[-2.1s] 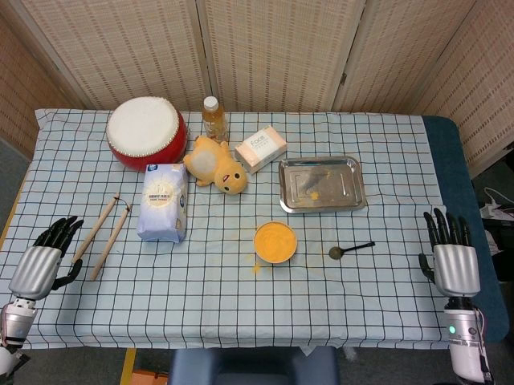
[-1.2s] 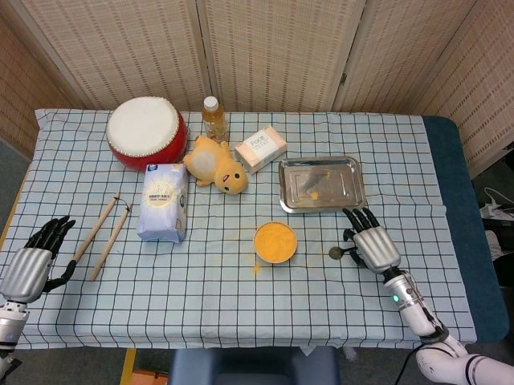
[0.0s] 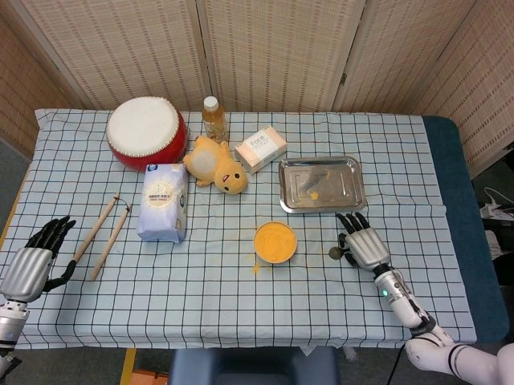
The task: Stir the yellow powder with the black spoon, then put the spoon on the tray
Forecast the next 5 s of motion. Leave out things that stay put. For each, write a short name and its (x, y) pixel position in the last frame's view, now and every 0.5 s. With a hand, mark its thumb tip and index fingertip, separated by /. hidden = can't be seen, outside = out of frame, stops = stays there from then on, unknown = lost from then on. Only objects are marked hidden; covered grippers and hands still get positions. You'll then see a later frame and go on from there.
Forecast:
black spoon: (350, 249) (350, 250) (350, 248) (345, 240) (302, 233) (286, 236) stops
right robot hand: (345, 253)/(341, 246) (346, 253)/(343, 248) (344, 250)/(343, 245) (340, 243)/(339, 238) (296, 236)/(293, 229) (280, 238)/(275, 230) (295, 231)/(291, 224) (313, 227)/(312, 221) (310, 227)/(309, 221) (308, 226)/(306, 221) (305, 225)/(304, 221)

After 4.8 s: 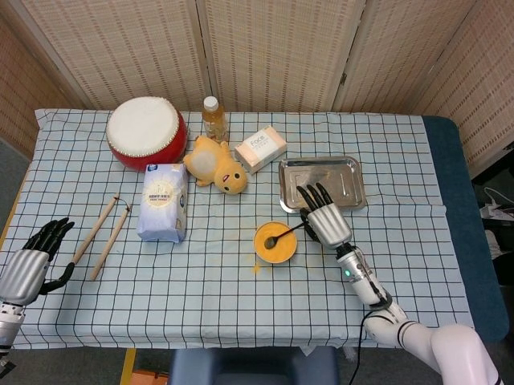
right robot hand: (305, 225)/(304, 221) (305, 225)/(304, 221) (305, 225)/(305, 221) (308, 224)/(307, 219) (309, 222)/(308, 217) (306, 227)/(305, 223) (307, 228)/(305, 223) (308, 224)/(306, 219) (310, 229)/(309, 224) (314, 232)/(312, 228) (316, 230)/(313, 226)

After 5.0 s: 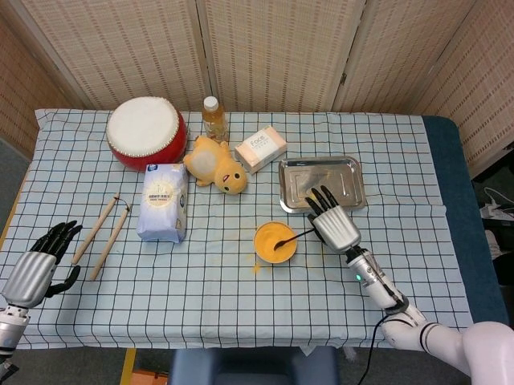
black spoon: (293, 238) (288, 229) (292, 240) (287, 235) (282, 230) (279, 228) (281, 234) (283, 228) (294, 211) (312, 191) (318, 189)
right robot hand: (316, 230)/(313, 226) (310, 222)/(309, 218) (315, 233)/(313, 229) (308, 228)/(307, 223) (305, 224)/(304, 219) (301, 221)/(300, 217) (303, 229)/(301, 225) (307, 224)/(305, 220) (318, 208)/(317, 204) (335, 192)/(334, 184) (345, 192)/(342, 171)

